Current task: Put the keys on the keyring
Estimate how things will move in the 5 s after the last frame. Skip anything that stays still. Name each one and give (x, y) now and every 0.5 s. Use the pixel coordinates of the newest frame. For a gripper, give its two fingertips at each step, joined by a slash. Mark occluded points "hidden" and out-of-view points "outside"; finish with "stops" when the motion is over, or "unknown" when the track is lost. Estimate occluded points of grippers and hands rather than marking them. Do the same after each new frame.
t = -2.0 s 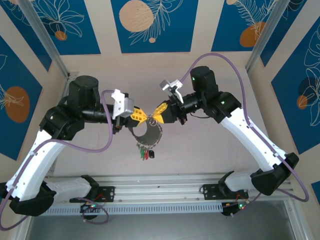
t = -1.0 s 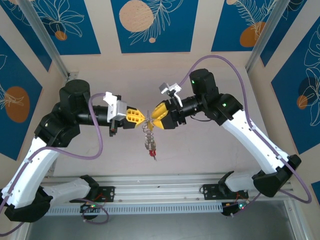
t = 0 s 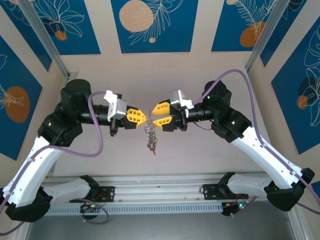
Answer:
yellow-headed key: (151, 127) (151, 127) (151, 126) (151, 122) (151, 125) (150, 124) (149, 126) (151, 122) (154, 117) (154, 117) (151, 121)
robot's left gripper: (146, 120)/(146, 120) (146, 119)/(146, 119) (147, 118)/(147, 119) (148, 108)/(148, 119) (147, 110)/(148, 118) (149, 115)/(149, 120) stops
robot's right gripper: (153, 122)/(152, 114) (153, 123)/(152, 116) (151, 120)/(151, 120) (149, 112)/(149, 112) (151, 119)/(151, 119) (150, 119)/(150, 119) (151, 123)/(150, 115) (153, 120)/(153, 115) stops

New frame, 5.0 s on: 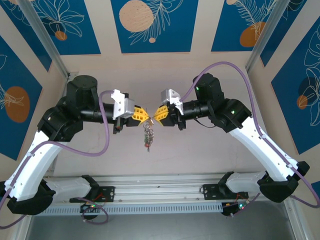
metal keyring holder with keys: (148, 131) (150, 137) (149, 133) (150, 139) (150, 133) (146, 135) (147, 136) (150, 135) (149, 136) stops
yellow-headed key: (151, 121) (150, 130) (151, 130) (152, 130) (149, 128) (148, 128) (149, 127) (149, 129) stops
robot's right gripper: (154, 119)/(154, 117) (164, 128)/(163, 117) (158, 127)/(157, 119) (153, 124)/(153, 121) (151, 121)/(151, 121) (151, 122)/(151, 122) (151, 121)/(150, 119) (161, 127)/(161, 117) (153, 127)/(152, 119) (150, 127)/(149, 120) (157, 127)/(157, 119)

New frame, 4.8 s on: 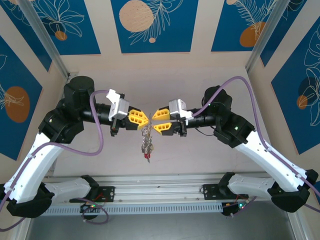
metal keyring holder with keys: (147, 138) (148, 138) (148, 138) (148, 138) (149, 137) (149, 135) (149, 134) stops
robot's left gripper: (148, 122)/(148, 122) (148, 122)/(148, 122) (148, 122)/(148, 122) (148, 122)/(148, 122) (148, 121)/(148, 122) (148, 119)/(148, 121) (146, 111)/(146, 121) (147, 110)/(148, 118) (148, 115)/(148, 118) (148, 117)/(148, 118) (149, 118)/(149, 118)
robot's right gripper: (152, 127)/(152, 119) (157, 127)/(156, 119) (151, 127)/(149, 119) (149, 125)/(149, 123) (149, 126)/(148, 122) (148, 121)/(148, 121) (150, 116)/(150, 116) (149, 120)/(149, 120) (149, 119)/(149, 119) (149, 119)/(149, 119) (154, 124)/(153, 116)

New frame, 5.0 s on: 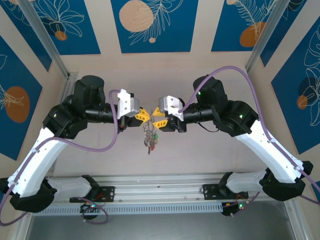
robot's left gripper: (149, 118)/(149, 118) (149, 118)/(149, 118) (150, 118)/(150, 118) (149, 118)/(149, 118) (148, 118)/(148, 119) (148, 119)/(148, 119) (149, 118)/(149, 118) (150, 117)/(150, 118) (150, 117)/(149, 117) (149, 116)/(149, 117) (143, 105)/(143, 113)
robot's right gripper: (154, 124)/(153, 116) (155, 121)/(155, 116) (154, 120)/(154, 120) (153, 120)/(153, 119) (152, 120)/(152, 120) (156, 123)/(155, 117) (159, 120)/(158, 112) (152, 121)/(151, 115) (151, 122)/(150, 116) (151, 119)/(151, 118) (150, 113)/(150, 113)

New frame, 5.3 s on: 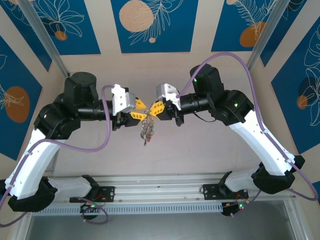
metal keyring holder with keys: (147, 127) (149, 132) stops
yellow-headed key: (150, 120) (149, 124) stops
robot's left gripper: (146, 108)/(146, 116) (146, 111)/(147, 118) (147, 112)/(148, 117) (147, 114)/(147, 114) (147, 117)/(147, 117) stops
robot's right gripper: (150, 113)/(150, 113) (149, 116)/(149, 116) (148, 117)/(148, 117) (148, 117)/(148, 116) (151, 120)/(150, 114) (151, 122)/(150, 118) (151, 122)/(150, 120) (152, 121)/(151, 119) (153, 122)/(152, 119) (157, 127)/(156, 120) (153, 126)/(152, 119)

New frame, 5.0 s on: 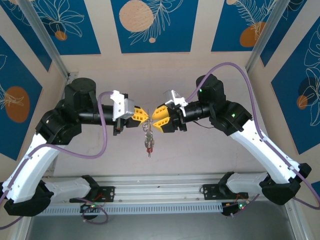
robot's right gripper: (153, 126)/(152, 119) (152, 123)/(151, 119) (149, 120)/(149, 120) (148, 123)/(148, 122) (149, 125)/(148, 122) (157, 124)/(155, 112) (161, 127)/(160, 114) (156, 126)/(154, 114) (152, 124)/(150, 115) (150, 119)/(150, 119) (150, 118)/(150, 118)

